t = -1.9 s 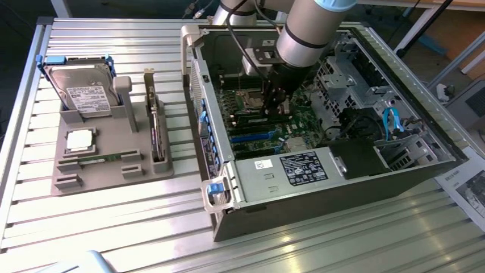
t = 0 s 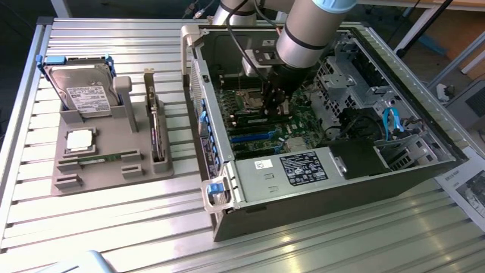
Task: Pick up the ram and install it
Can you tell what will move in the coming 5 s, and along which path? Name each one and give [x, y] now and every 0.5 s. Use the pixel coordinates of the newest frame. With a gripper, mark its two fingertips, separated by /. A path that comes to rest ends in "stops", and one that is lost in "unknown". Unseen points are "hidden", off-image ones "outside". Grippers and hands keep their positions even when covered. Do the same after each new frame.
black robot gripper: [261, 114]/[263, 116] [262, 113]/[264, 115] [263, 112]/[264, 114] [263, 111]/[265, 113] [264, 110]/[265, 112] [258, 110]/[260, 112] [251, 111]/[252, 113] [245, 111]/[247, 113] [241, 111]/[243, 114] stops

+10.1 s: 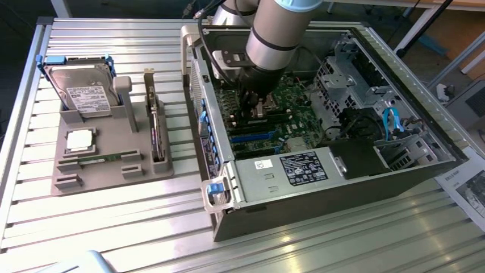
black robot gripper: [237, 119]/[239, 121] [237, 119]/[239, 122] [237, 120]/[239, 122] [238, 118]/[239, 120] [238, 115]/[240, 117] [241, 109]/[242, 111] [242, 105]/[244, 107] [243, 102]/[245, 104] [244, 98]/[246, 100] [245, 94]/[246, 95] [246, 89]/[247, 91]

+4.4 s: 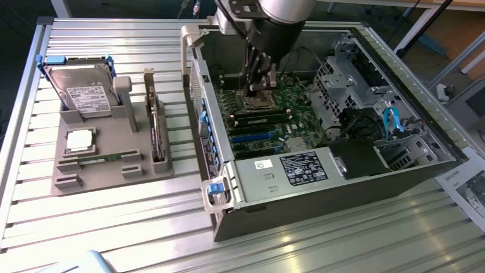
black robot gripper: [245, 95]/[246, 96] [246, 90]/[247, 92] [247, 86]/[248, 87] [249, 84]/[250, 85] [251, 84]/[253, 85] [256, 83]/[258, 85] [262, 83]/[264, 84] [268, 82]/[269, 84] [272, 82]/[273, 84] [276, 82]/[278, 83] [280, 81]/[282, 83]

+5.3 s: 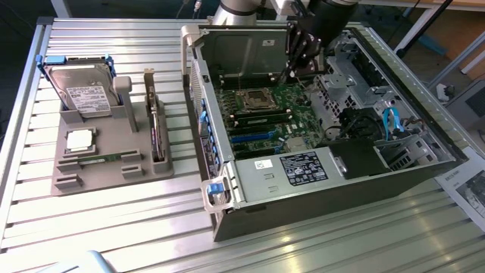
black robot gripper: [283, 81]/[284, 83] [286, 81]/[288, 83] [289, 80]/[291, 82] [290, 78]/[292, 80] [291, 76]/[293, 78] stops

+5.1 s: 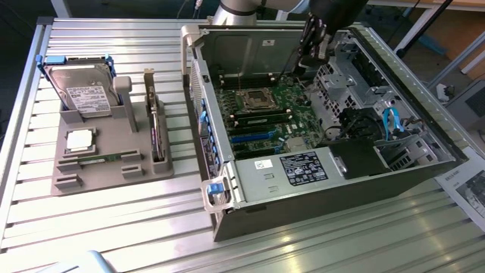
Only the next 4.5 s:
black robot gripper: [293, 74]/[296, 75] [294, 74]/[296, 76] [295, 75]/[298, 76] [296, 75]/[299, 76] [297, 75]/[300, 76] [298, 75]/[301, 76] [299, 75]/[302, 75] stops

